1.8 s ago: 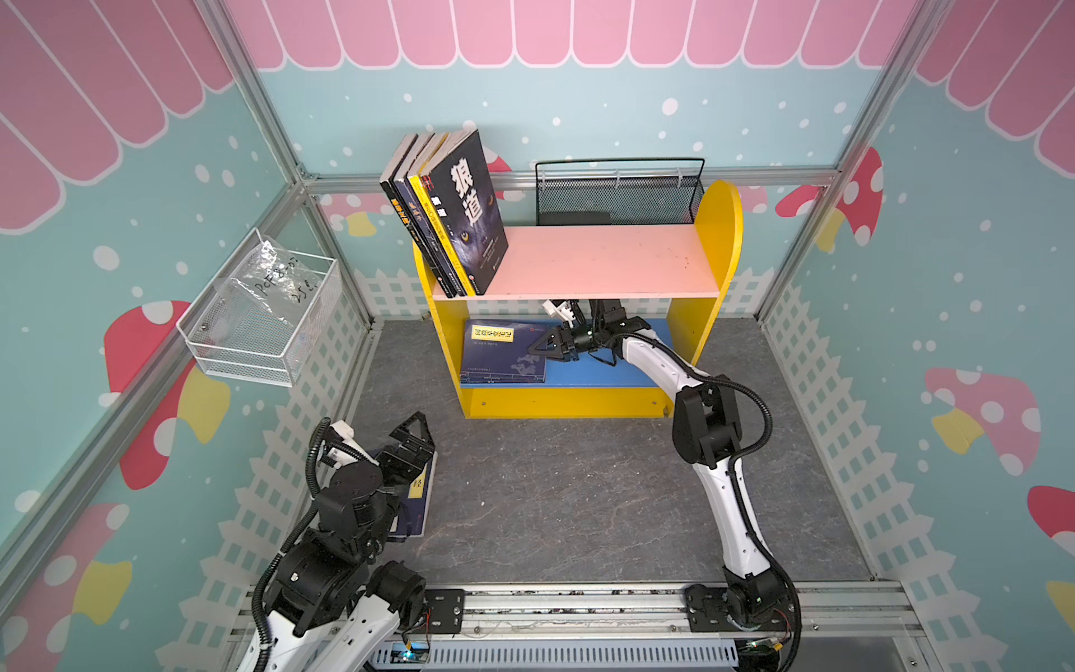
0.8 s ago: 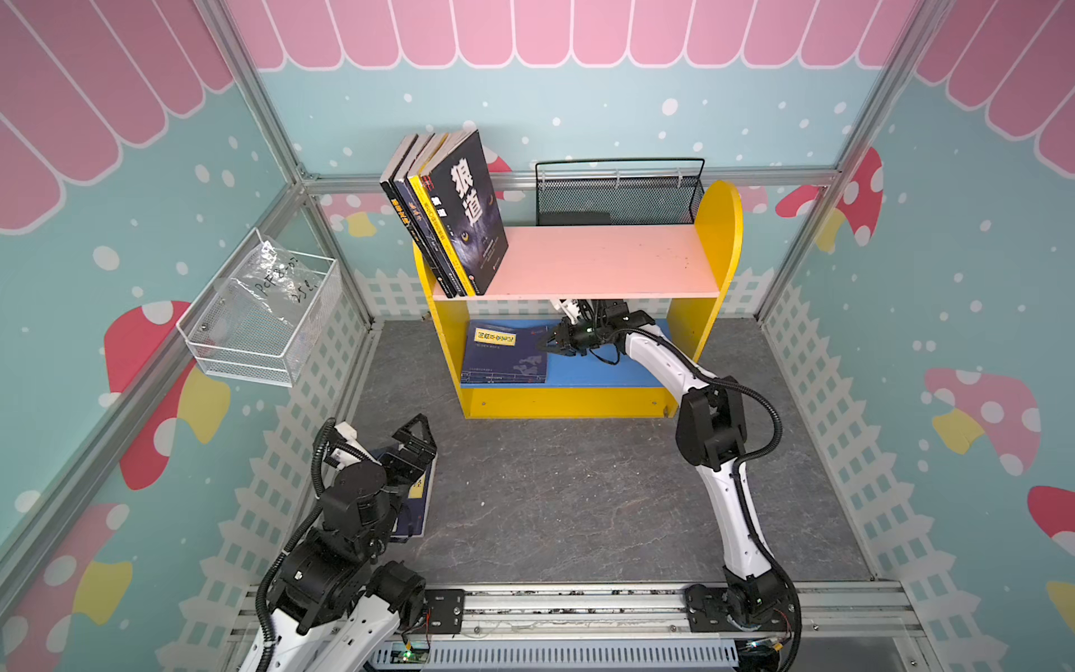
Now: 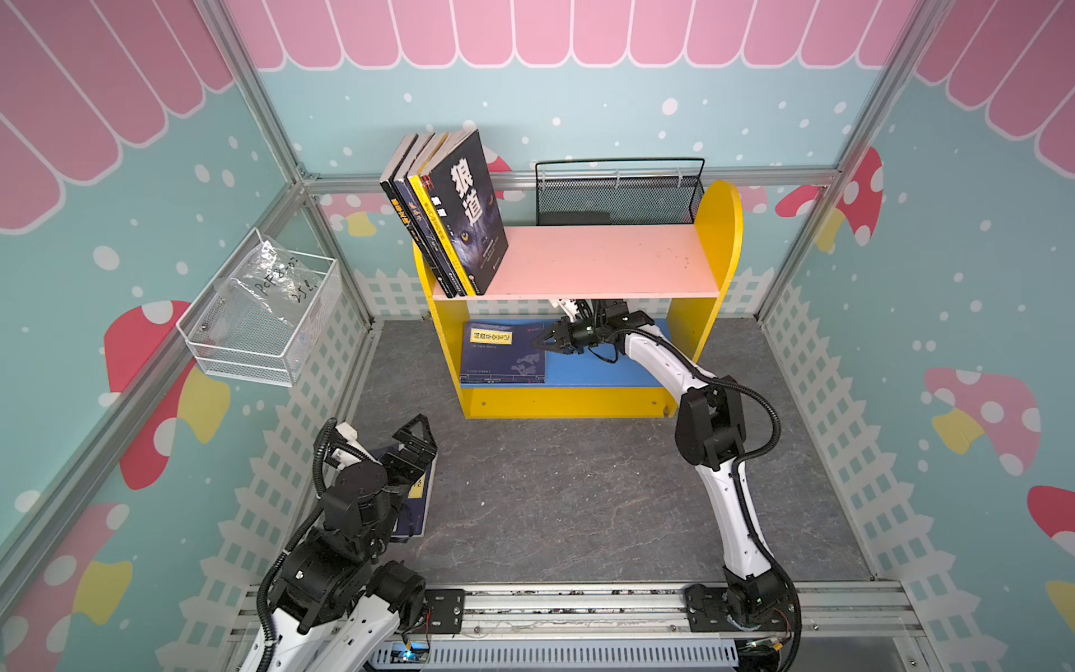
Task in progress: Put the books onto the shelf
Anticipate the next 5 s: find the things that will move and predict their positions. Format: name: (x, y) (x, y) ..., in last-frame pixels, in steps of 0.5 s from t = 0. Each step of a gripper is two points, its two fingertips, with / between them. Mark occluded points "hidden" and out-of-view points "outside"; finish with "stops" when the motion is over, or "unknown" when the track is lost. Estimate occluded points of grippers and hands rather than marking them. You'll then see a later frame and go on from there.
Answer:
dark blue book with three-character label: hidden hidden hidden hidden hidden (373, 489) (373, 489) (393, 479) (440, 474) (461, 470) (482, 465)
dark blue book with two-character label: (400, 492) (400, 492) (400, 492) (400, 492) (400, 492) (400, 492) (400, 492) (403, 494) (442, 487) (464, 483) (487, 479)
robot's left gripper: (395, 448)/(423, 418) (396, 449)/(424, 418) (396, 449)/(424, 418) (390, 454)/(420, 422) (366, 470)/(397, 429) (337, 500)/(358, 455) (331, 518)/(343, 472) (362, 486)/(380, 447) (411, 485)/(436, 451) (454, 487)/(482, 458) (459, 485)/(483, 456)
robot's right gripper: (533, 344)/(534, 345) (531, 345)/(533, 346) (528, 341)/(537, 345) (538, 340)/(554, 345) (545, 387)/(567, 387) (545, 449)/(569, 445) (544, 443)/(567, 441) (541, 447)/(565, 447) (526, 463)/(549, 467) (502, 444)/(521, 440) (501, 462)/(511, 459)

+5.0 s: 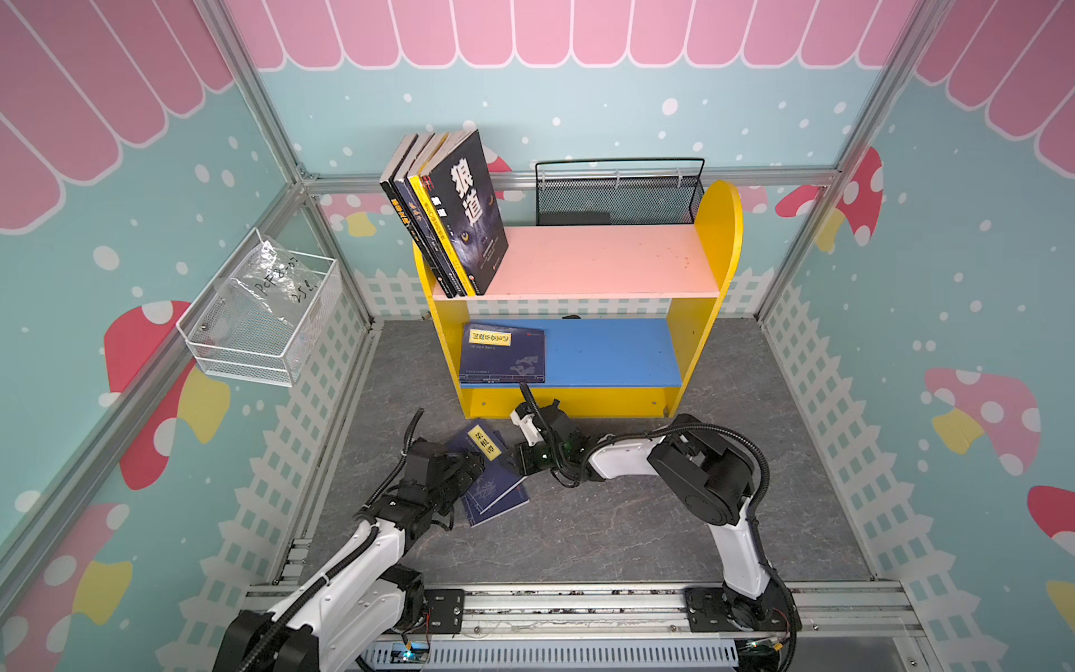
dark blue book with three-character label: (482, 465) (480, 467) (476, 467) (480, 455) (480, 459) (487, 454) (492, 451) (495, 449) (499, 450) (490, 441) (486, 421)
robot's left gripper: (459, 485)/(483, 456) (461, 479)/(482, 451) (450, 501)/(476, 471) (463, 484)/(481, 463) (466, 493)/(481, 472) (470, 486)/(482, 468) (471, 476)/(483, 459) (475, 481)/(488, 462) (492, 459)/(496, 452) (481, 449)/(483, 447) (479, 426)/(481, 425)
robot's right gripper: (501, 462)/(511, 459) (502, 466)/(511, 462) (501, 466)/(506, 465) (490, 480)/(494, 478) (486, 481)/(490, 479) (487, 481)/(490, 480) (491, 477)/(492, 477) (492, 473)/(493, 474) (497, 473)/(499, 474) (499, 463)/(509, 464) (506, 446)/(518, 444)

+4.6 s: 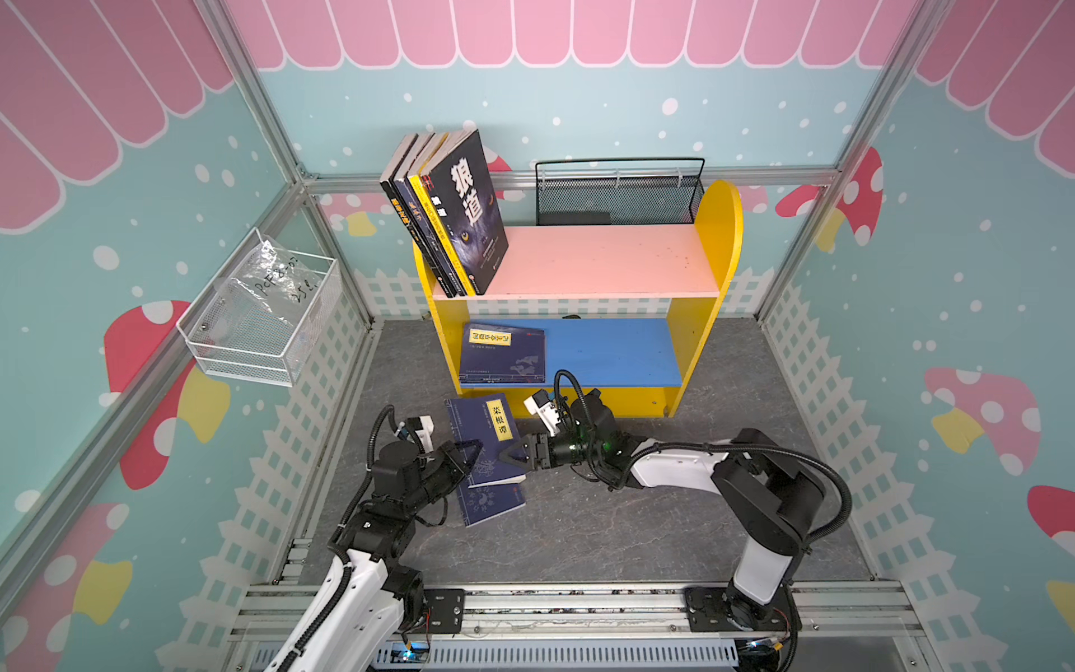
dark blue book with three-character label: (487, 438) (485, 417) (490, 410) (490, 404) (492, 399) (481, 392) (462, 396) (455, 396) (462, 397) (469, 396) (493, 376)
robot's left gripper: (479, 446)/(480, 444) (480, 423)/(482, 422) (487, 415)/(488, 414) (478, 410)/(489, 406) (488, 385)/(496, 384) (487, 384)/(489, 384) (436, 391)/(437, 389) (437, 391)/(437, 389) (447, 391)/(447, 389) (441, 406)/(447, 392) (389, 441)/(401, 420)
robot's right gripper: (500, 456)/(512, 455) (508, 447)/(518, 446) (513, 444)/(514, 442) (511, 438)/(510, 438) (526, 432)/(526, 431) (533, 425)/(535, 421) (543, 420)/(544, 422) (509, 413)/(507, 419) (492, 409)/(490, 414) (499, 407)/(499, 409) (523, 366)/(524, 368)

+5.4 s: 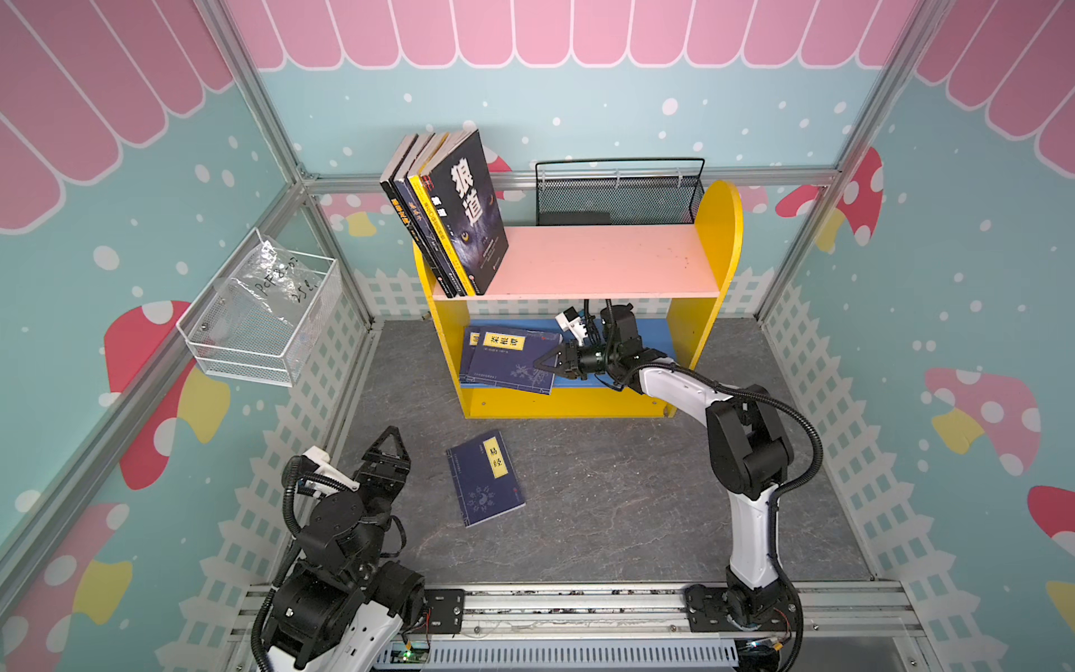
robot's left gripper: (380, 451)/(394, 429) (385, 452)/(398, 430) (388, 453)/(402, 431) (392, 454)/(406, 430) (393, 453)/(407, 430) (399, 453)/(413, 430) (400, 454)/(414, 430) (402, 455)/(416, 432) stops
robot's right gripper: (534, 364)/(536, 365) (529, 354)/(530, 355) (528, 360)/(529, 361) (525, 351)/(526, 352) (527, 353)/(529, 355) (526, 351)/(529, 353) (522, 351)/(524, 352) (519, 347)/(527, 350) (522, 348)/(535, 350) stops

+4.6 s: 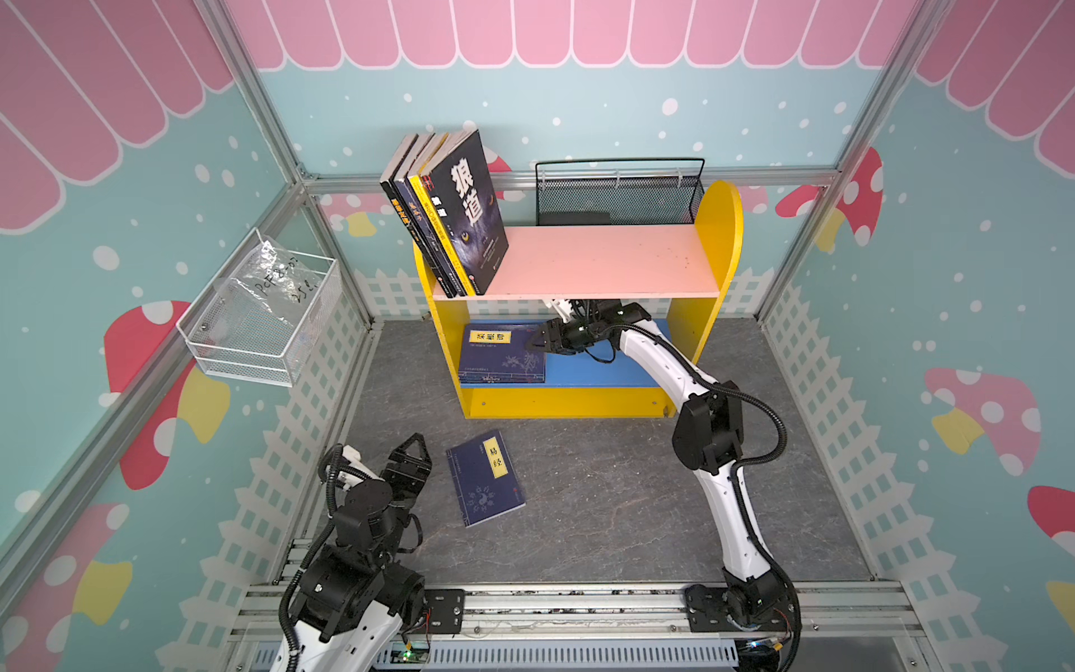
robot's left gripper: (406, 459)/(420, 436) (408, 460)/(421, 437) (408, 460)/(421, 437) (409, 460)/(422, 437) (410, 460)/(423, 437) (425, 470)/(446, 445) (436, 491)/(468, 463) (448, 516)/(480, 489) (470, 499)/(496, 473) (473, 473)/(488, 448) (475, 474)/(488, 453)
robot's right gripper: (527, 345)/(539, 347) (527, 341)/(538, 344) (523, 341)/(538, 343) (516, 340)/(541, 342) (529, 344)/(560, 344) (537, 386)/(571, 380) (525, 452)/(556, 442) (508, 467)/(534, 459) (507, 472)/(520, 467) (506, 462)/(518, 459) (495, 476)/(506, 473)

